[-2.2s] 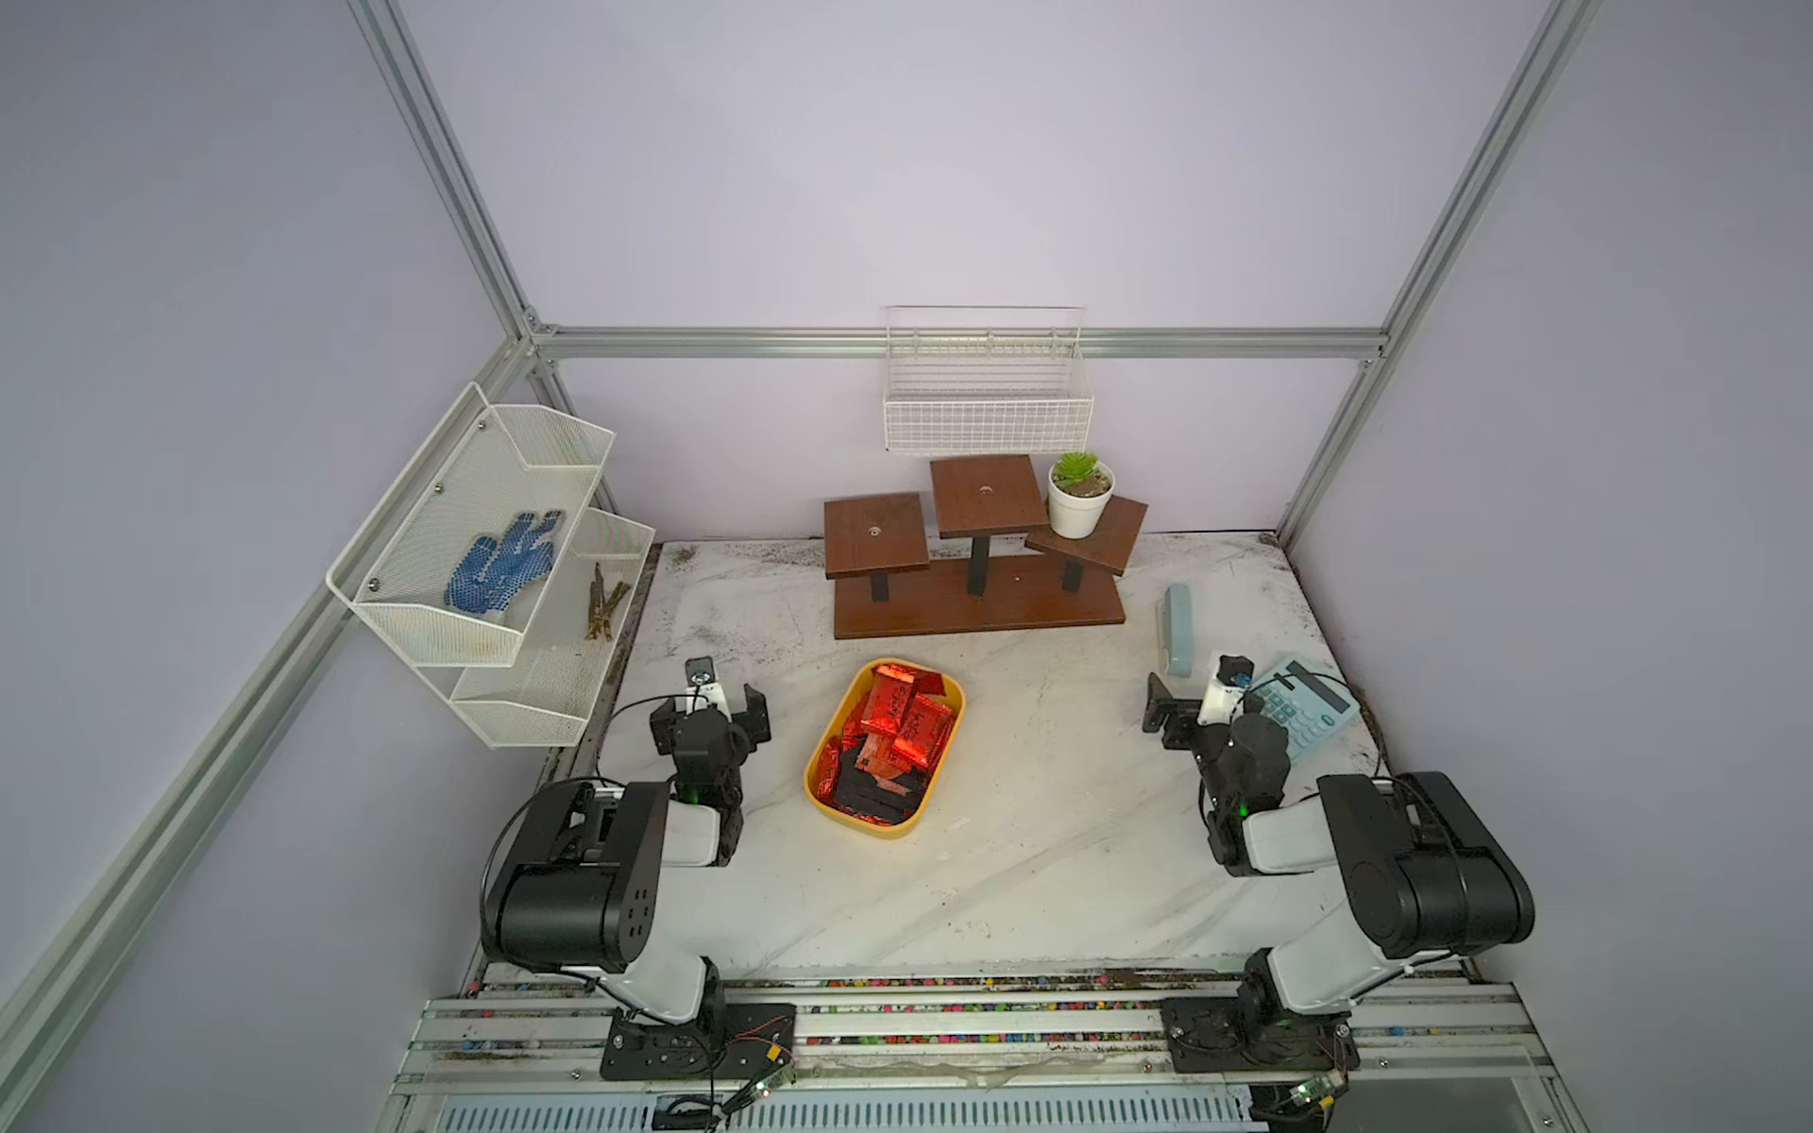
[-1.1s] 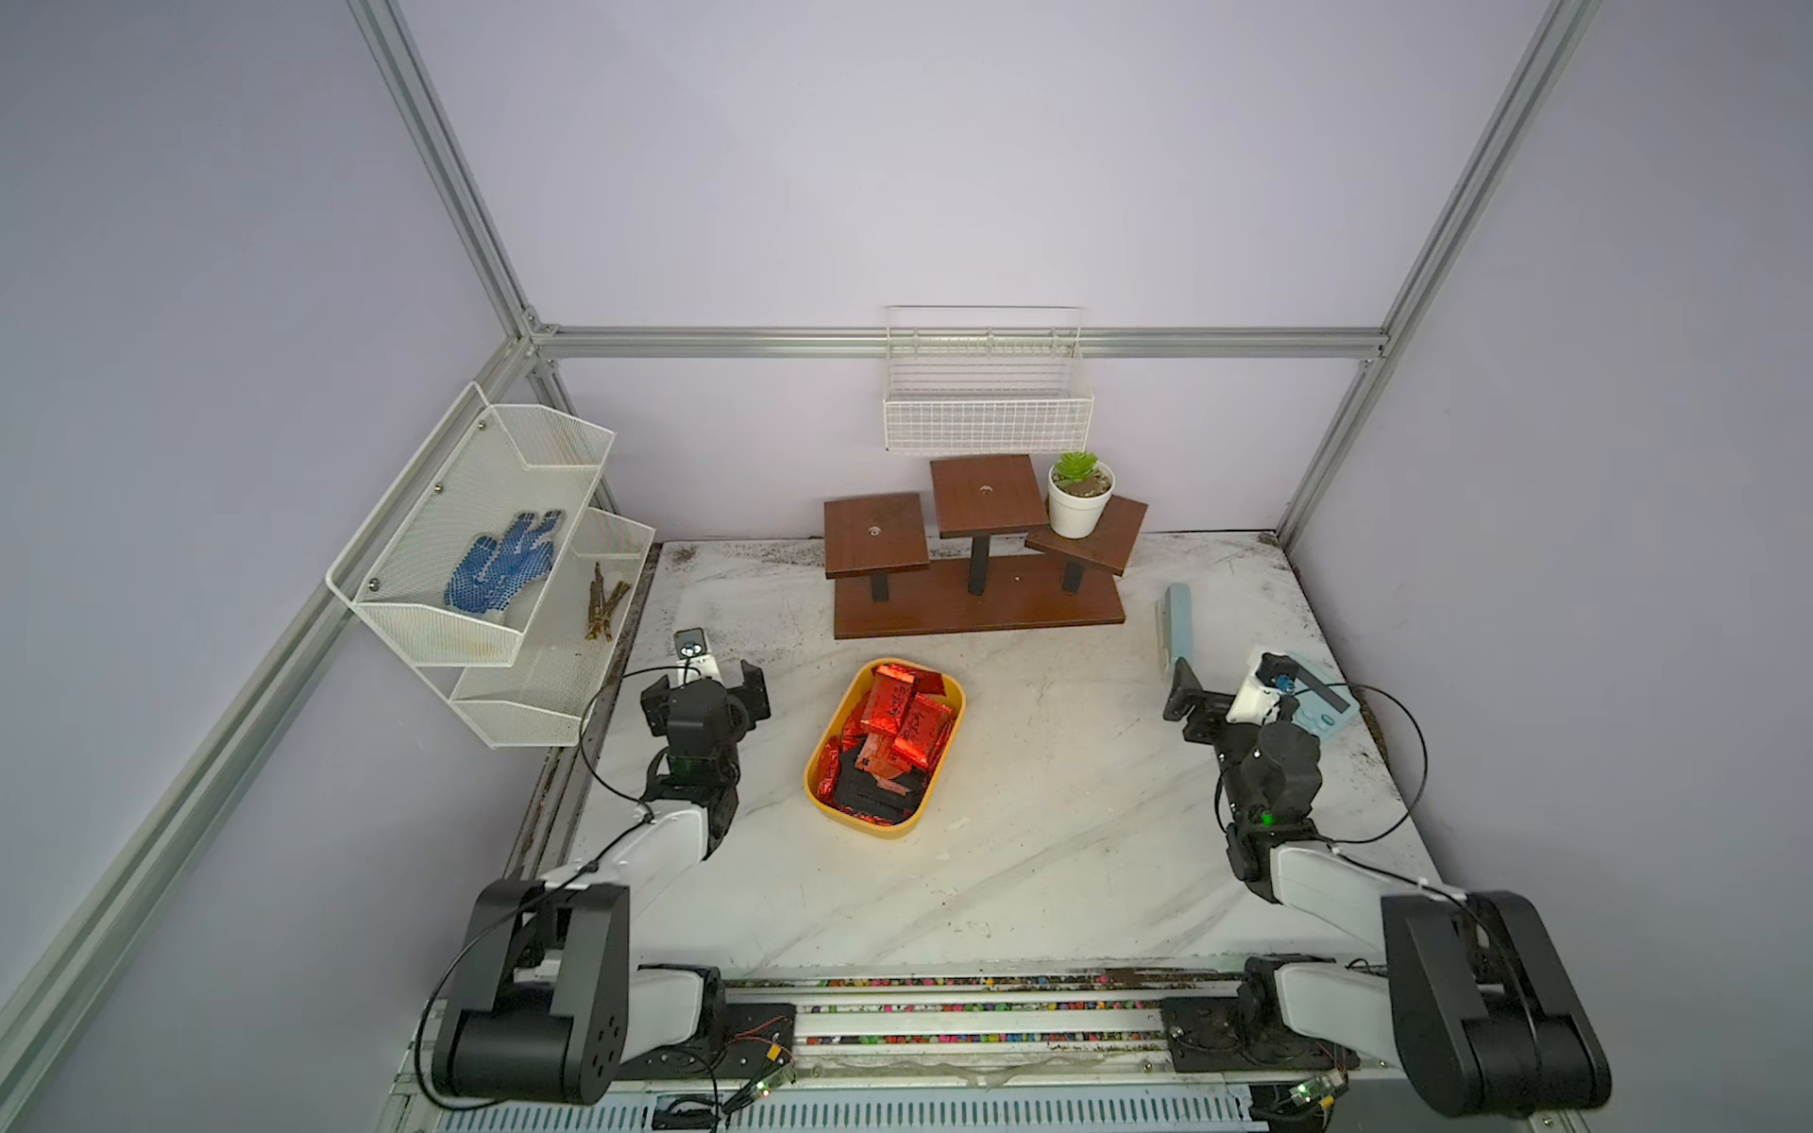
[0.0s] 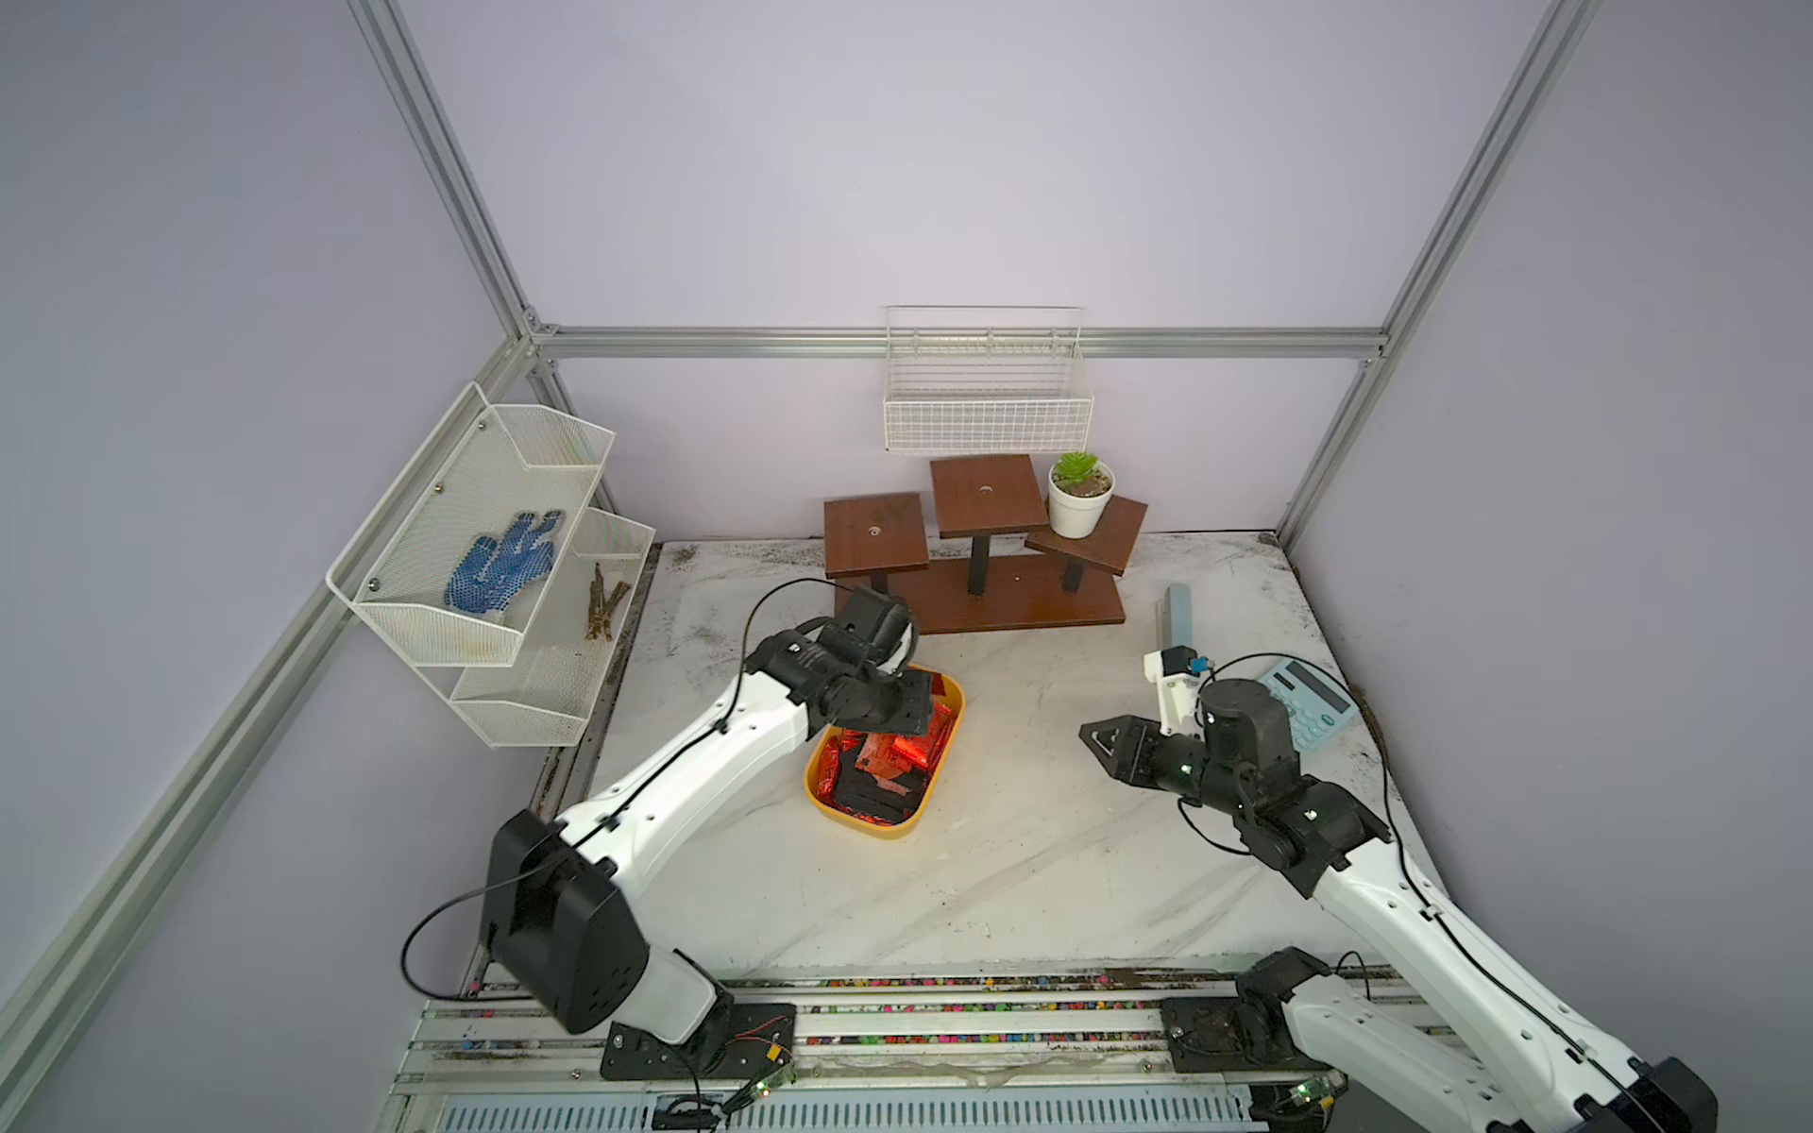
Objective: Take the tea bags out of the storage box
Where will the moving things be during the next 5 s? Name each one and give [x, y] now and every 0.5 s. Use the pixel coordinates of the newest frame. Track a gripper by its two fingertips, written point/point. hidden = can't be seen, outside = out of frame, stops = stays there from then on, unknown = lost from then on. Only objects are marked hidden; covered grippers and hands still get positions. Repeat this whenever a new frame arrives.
right gripper: [1079, 731]/[1088, 739] [1094, 755]/[1101, 764] [1096, 762]/[1102, 770] stops

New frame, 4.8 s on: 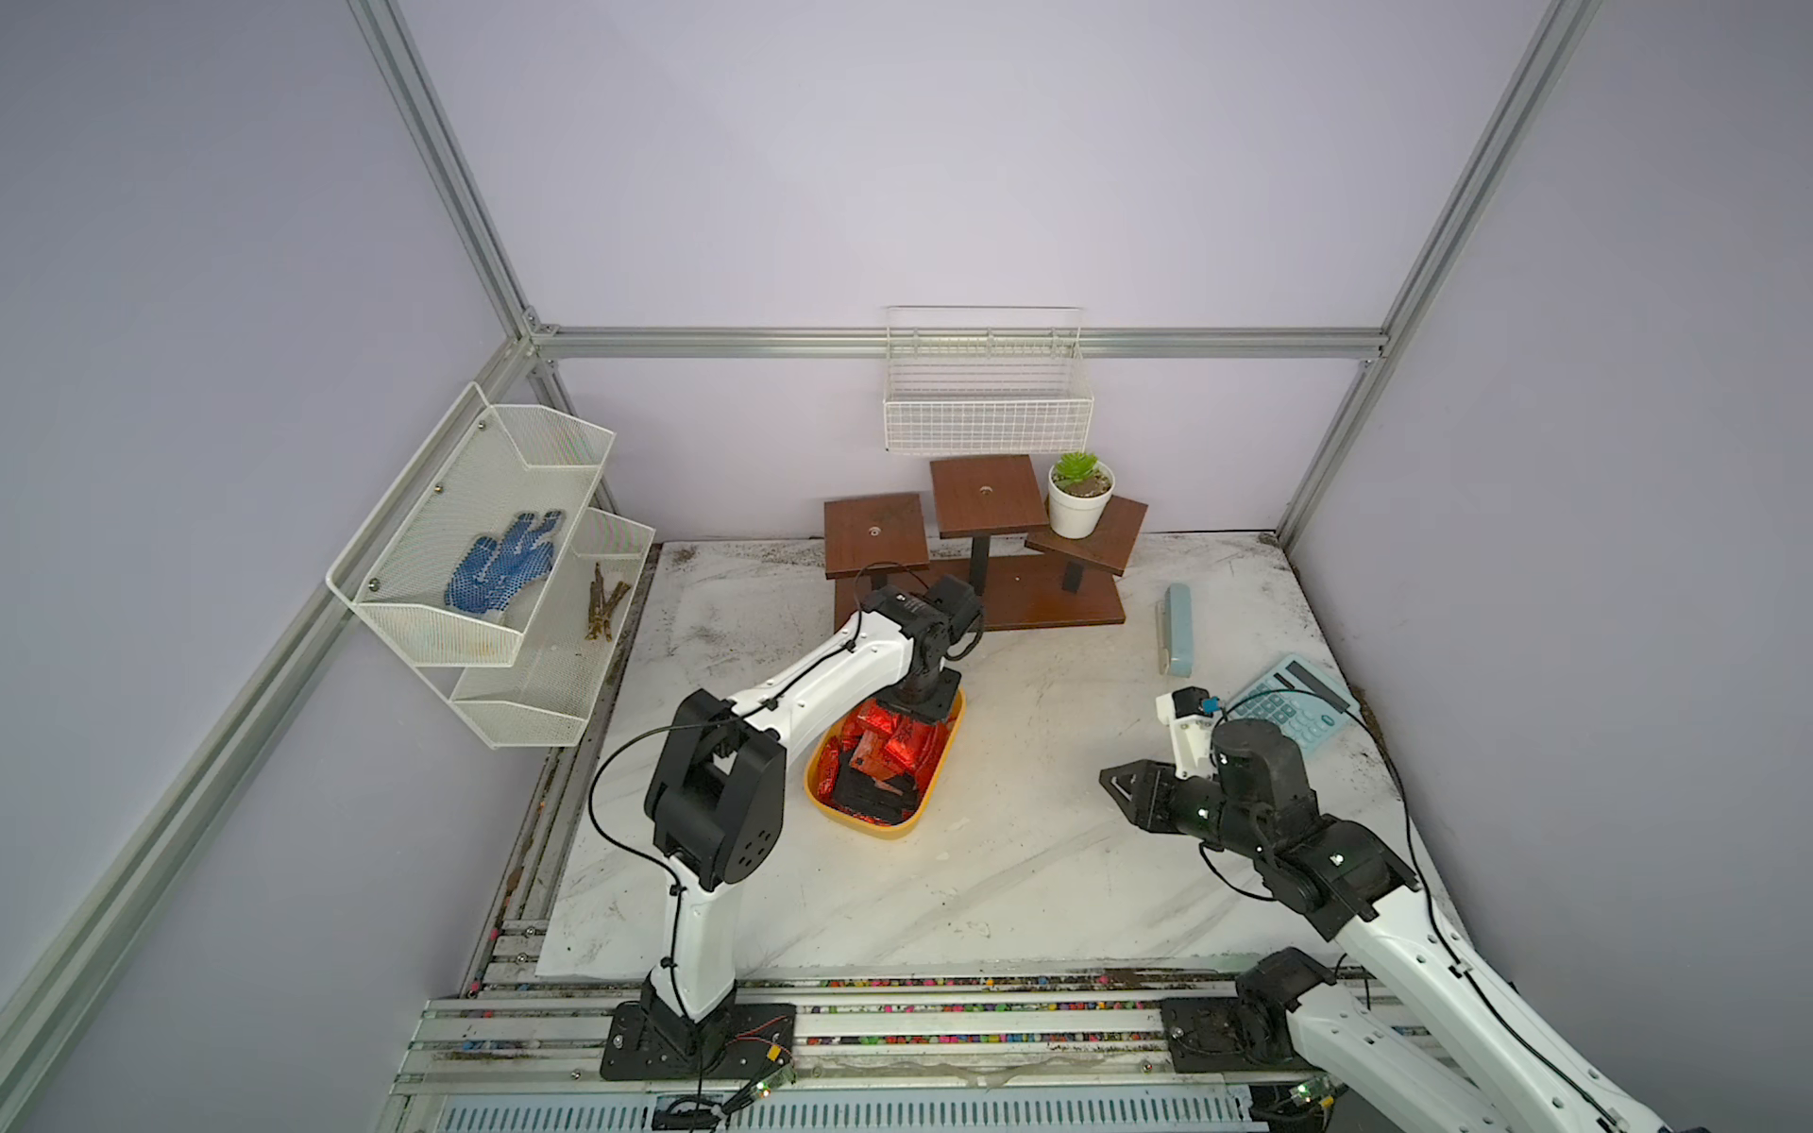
red tea bag: [918, 725] [918, 728] [918, 728] [920, 730] [928, 723] [986, 702] [1074, 685] [1124, 687] stops
left gripper: [938, 700]/[918, 711] [946, 708]/[929, 722] [952, 714]/[932, 728] [947, 716]/[937, 726] [952, 703]/[945, 710] [1001, 671]/[995, 679] [1074, 650]/[1072, 659] [1113, 654]/[1116, 665] [1113, 638]/[1128, 661] [1050, 641]/[1055, 664] [915, 700]/[904, 725]
right gripper: [1099, 770]/[1105, 779] [1099, 770]/[1105, 779] [1099, 770]/[1105, 779] [1099, 770]/[1105, 779] [1101, 759]/[1107, 769] [1116, 704]/[1120, 715] [1146, 698]/[1148, 710] [1173, 744]/[1176, 755] [1169, 759]/[1173, 770] [1131, 742]/[1136, 753] [1062, 728]/[1068, 739]

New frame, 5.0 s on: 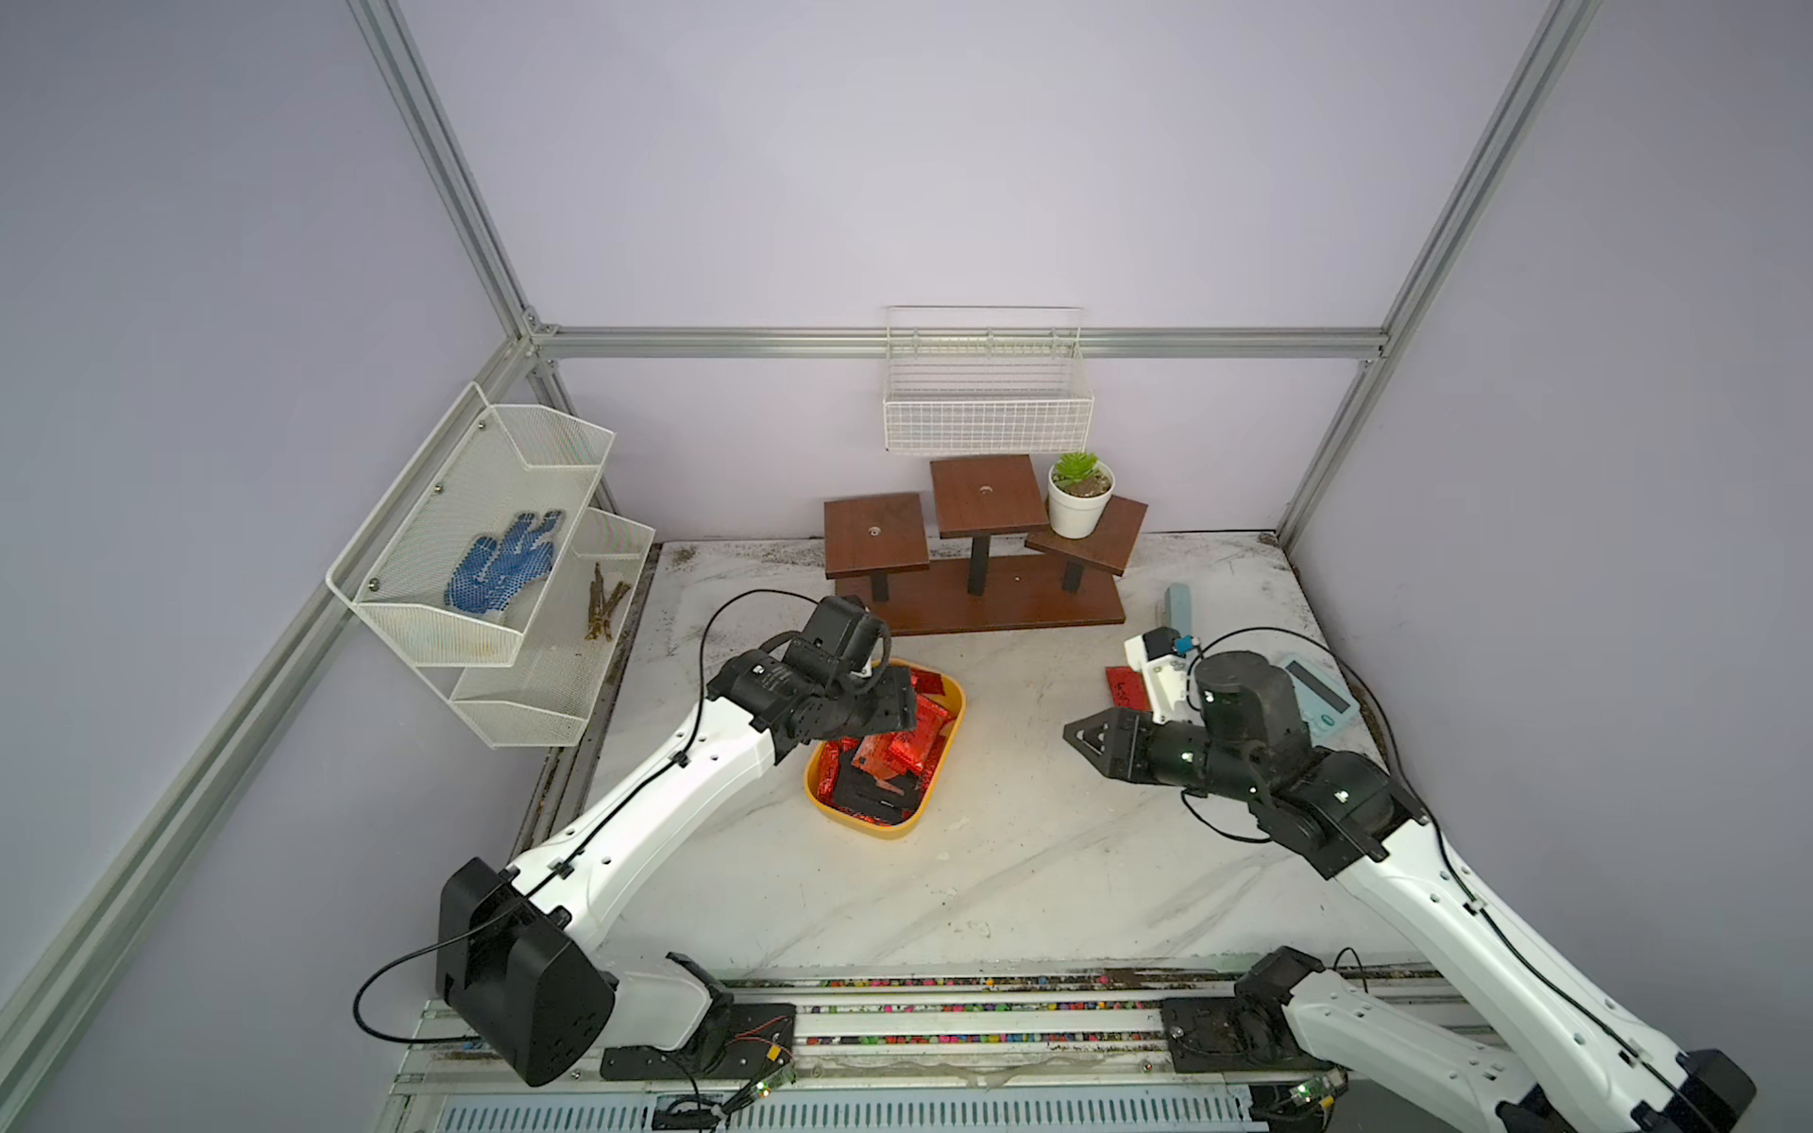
red tea bag: hidden hidden hidden hidden hidden hidden [1040, 680] [1085, 708] stops
left gripper: [915, 700]/[904, 725] [906, 722]/[878, 748] [909, 736]/[867, 745] [908, 734]/[877, 742] [927, 719]/[916, 726] [979, 689]/[973, 699] [1029, 671]/[1028, 683] [1073, 700]/[1071, 711] [1089, 692]/[1091, 710] [1060, 667]/[1058, 690] [981, 671]/[965, 691]
right gripper: [1062, 728]/[1068, 739] [994, 756]/[1000, 768] [1006, 753]/[1011, 765] [1011, 753]/[1016, 765] [1035, 746]/[1040, 759] [1088, 726]/[1092, 745] [1132, 715]/[1135, 736] [1140, 733]/[1143, 748] [1142, 746]/[1144, 757] [1111, 753]/[1115, 764] [1069, 761]/[1074, 772]

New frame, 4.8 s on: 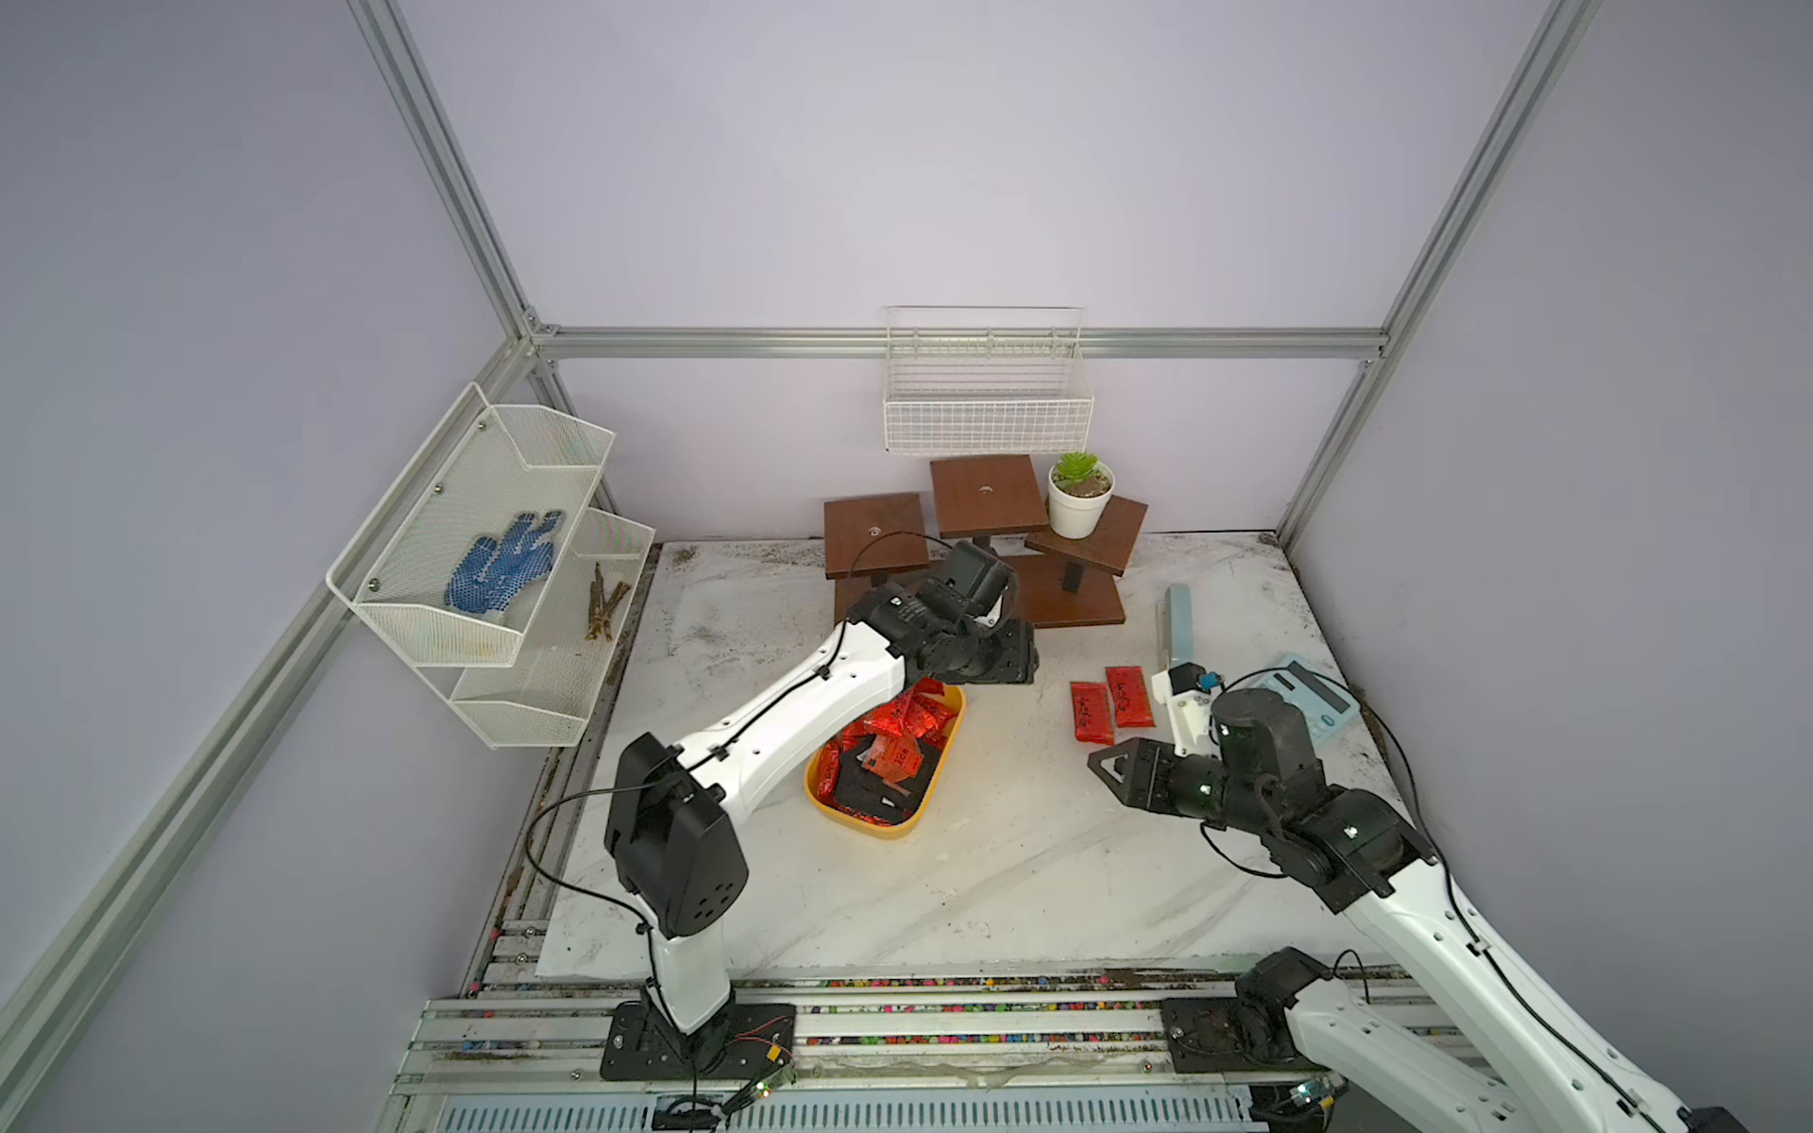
red tea bag: [912, 680] [912, 680] [912, 680] [912, 680] [912, 680] [913, 688] [914, 697] [915, 703] [921, 702] [968, 690] [1016, 704]
left gripper: [1037, 651]/[1031, 677] [898, 700]/[867, 711] [901, 705]/[867, 700] [906, 700]/[870, 697] [904, 697]/[875, 700] [912, 699]/[890, 702] [921, 701]/[905, 704] [925, 702]/[915, 703] [931, 694]/[923, 694] [978, 680]/[969, 680] [1022, 697]/[1011, 697]
right gripper: [1088, 756]/[1093, 768] [1040, 768]/[1045, 779] [1037, 768]/[1042, 779] [1034, 768]/[1040, 779] [1040, 768]/[1045, 779] [1042, 769]/[1047, 780] [1044, 770]/[1050, 781] [1046, 769]/[1052, 781] [1051, 769]/[1057, 780] [1072, 773]/[1078, 786] [1114, 793]/[1118, 806]

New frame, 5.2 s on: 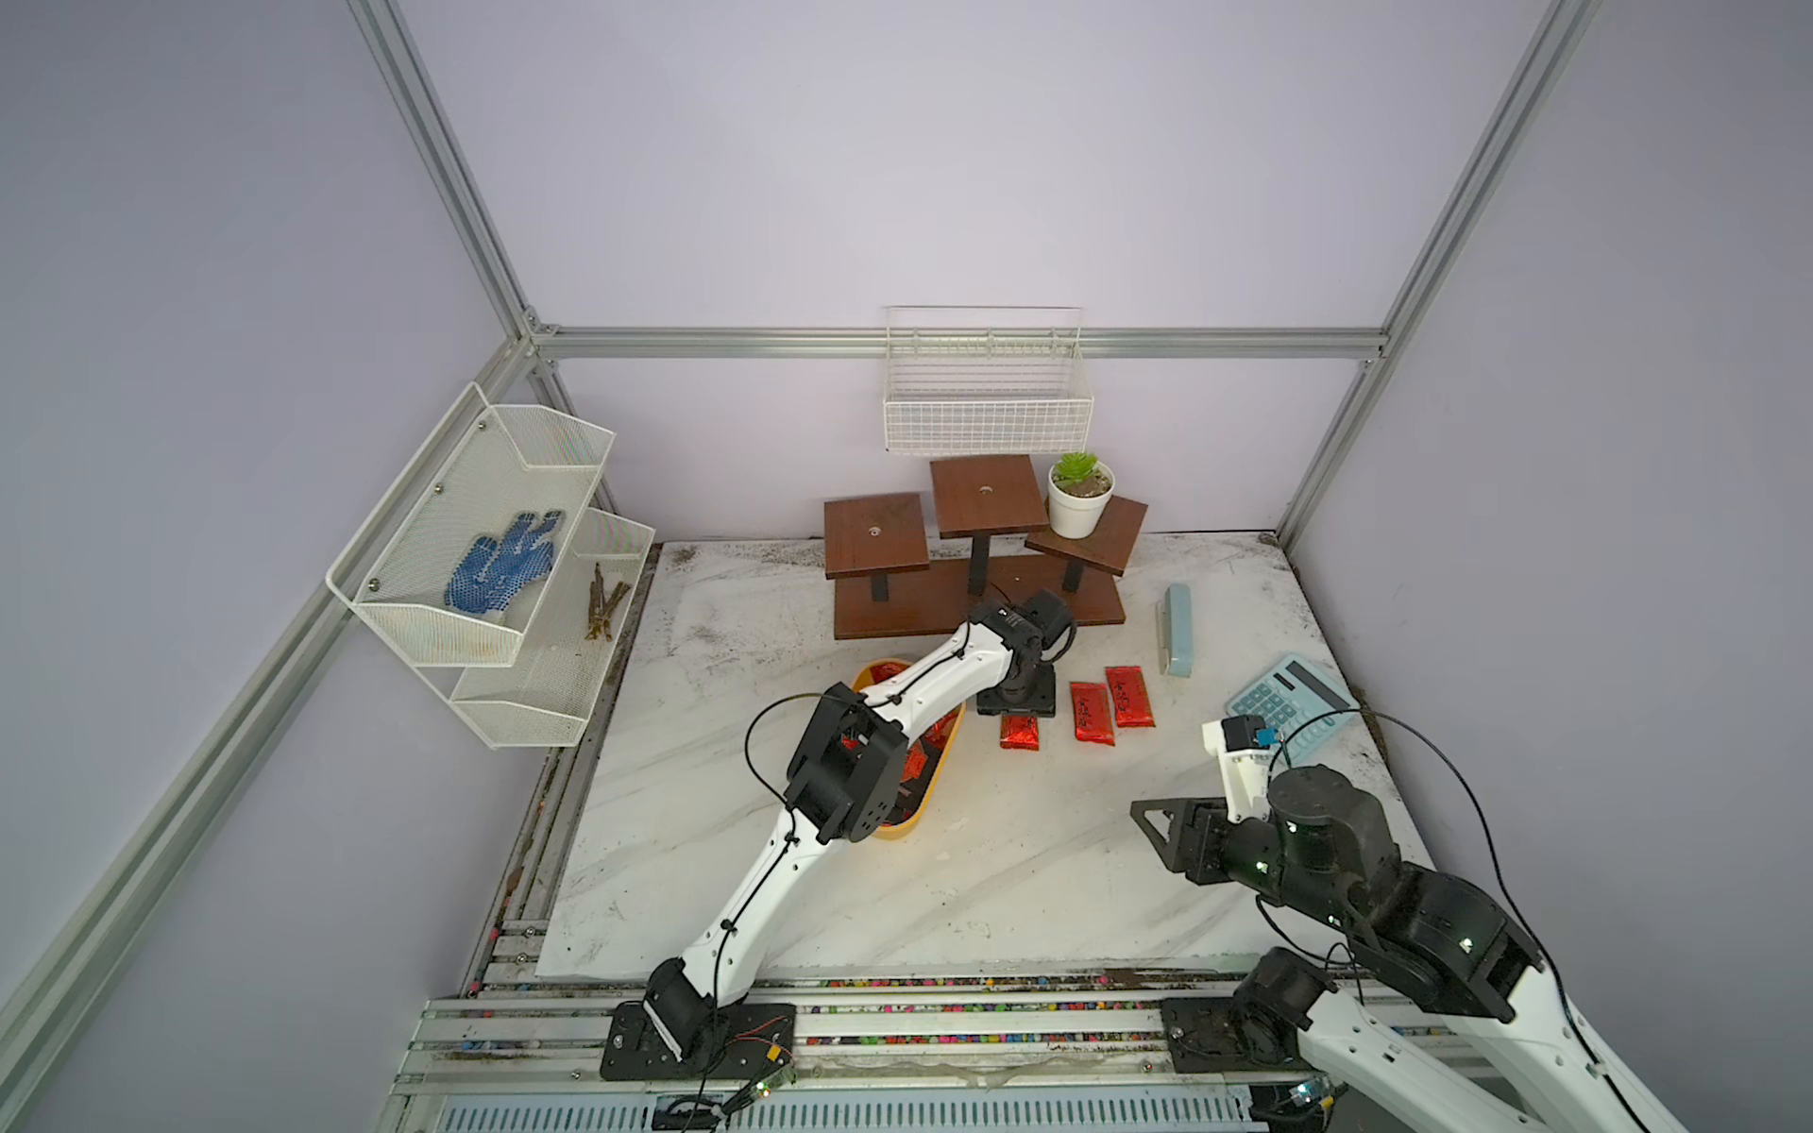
left gripper: [1025, 711]/[1014, 711] [1060, 688]/[1000, 688] [943, 697]/[935, 739] [887, 782]/[904, 810] [807, 778]/[821, 820] [806, 785]/[819, 828] [812, 787]/[825, 829] stops
right gripper: [1130, 804]/[1133, 816] [1119, 799]/[1122, 813] [1037, 787]/[1042, 802] [901, 739]/[909, 759] [853, 756]/[874, 778] [843, 767]/[868, 786] [842, 773]/[866, 789] [853, 774]/[874, 787] [865, 769]/[884, 782] [863, 765]/[883, 779] [845, 779]/[867, 793]

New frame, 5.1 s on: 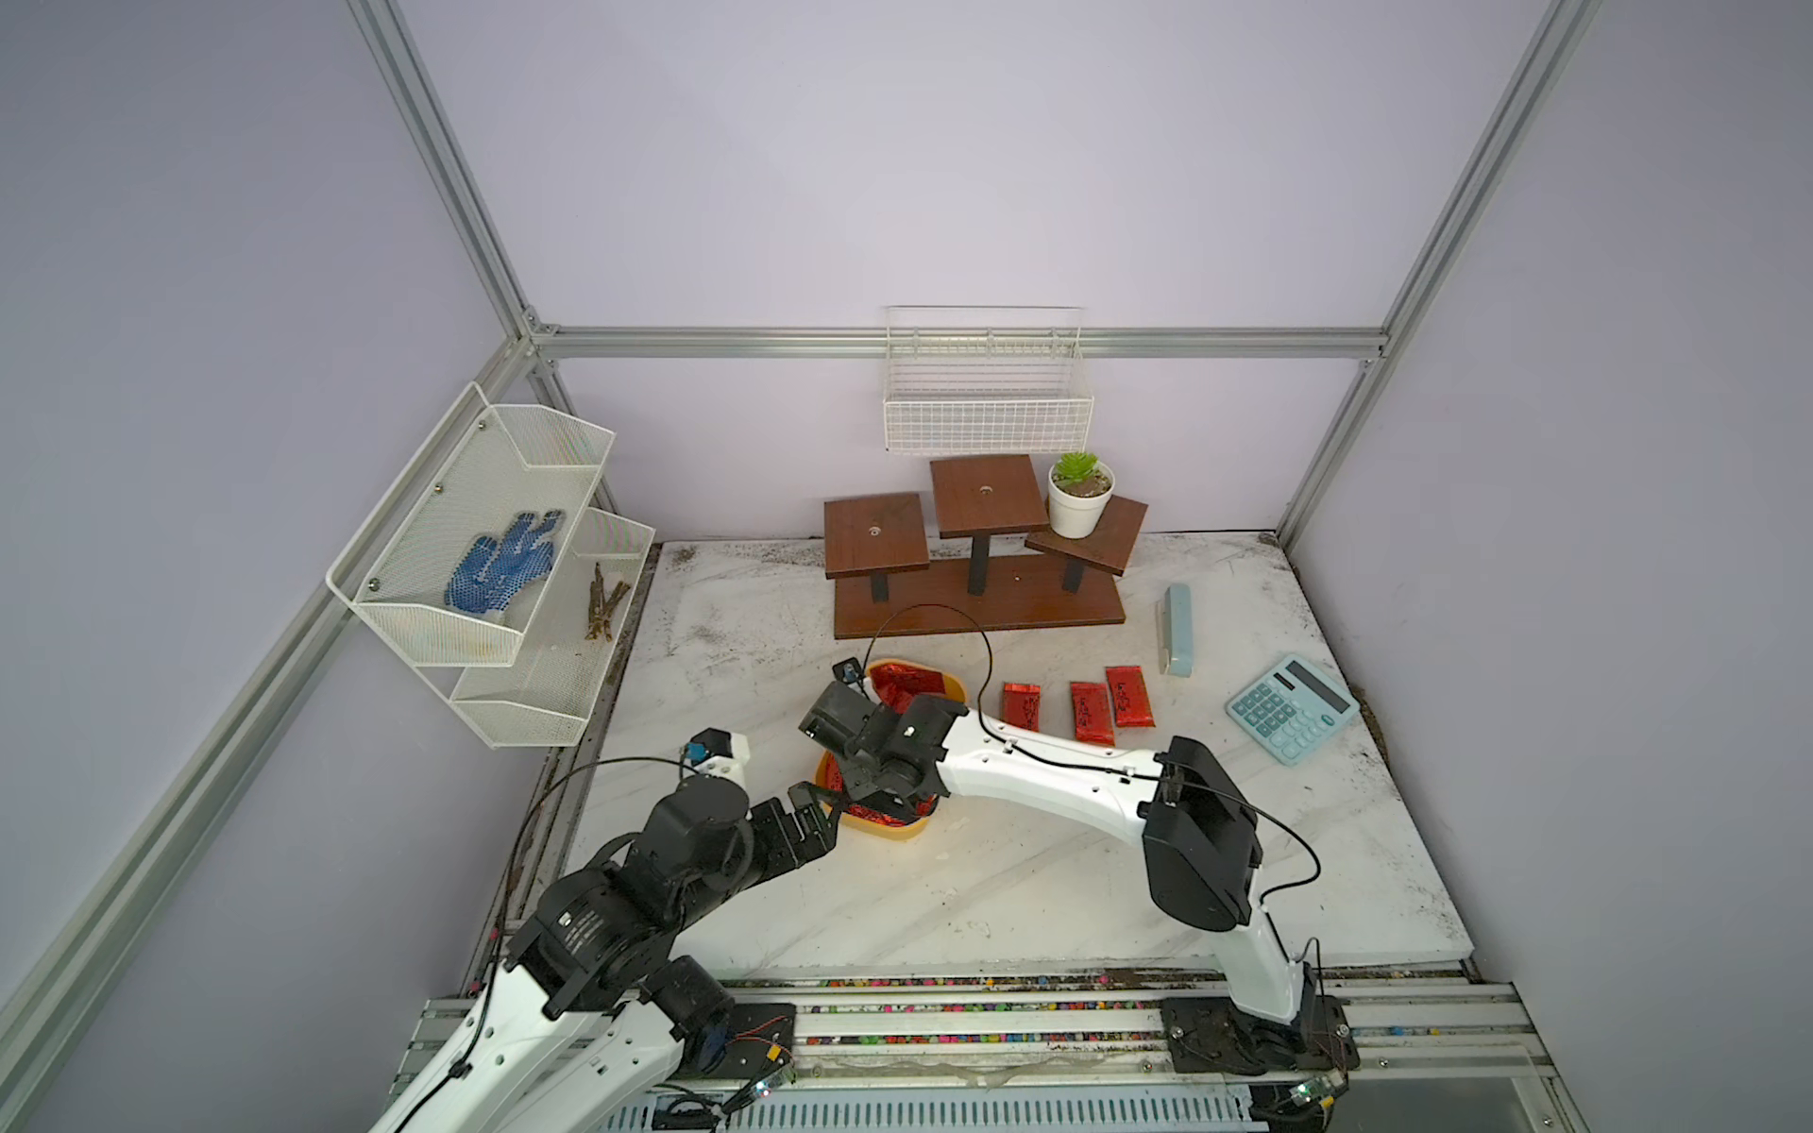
left gripper: [824, 787]/[836, 830] [807, 798]/[818, 838] [793, 807]/[804, 844] [794, 808]/[806, 845] [800, 809]/[812, 848] [808, 802]/[819, 841] [809, 801]/[820, 838] [791, 794]/[803, 834] stops
right gripper: [841, 782]/[864, 796] [838, 786]/[862, 799] [837, 791]/[862, 803] [843, 796]/[865, 807] [850, 790]/[869, 802] [866, 763]/[883, 780] [897, 771]/[917, 790] [883, 774]/[905, 794] [853, 779]/[867, 796] [847, 776]/[861, 790] [847, 768]/[861, 782]

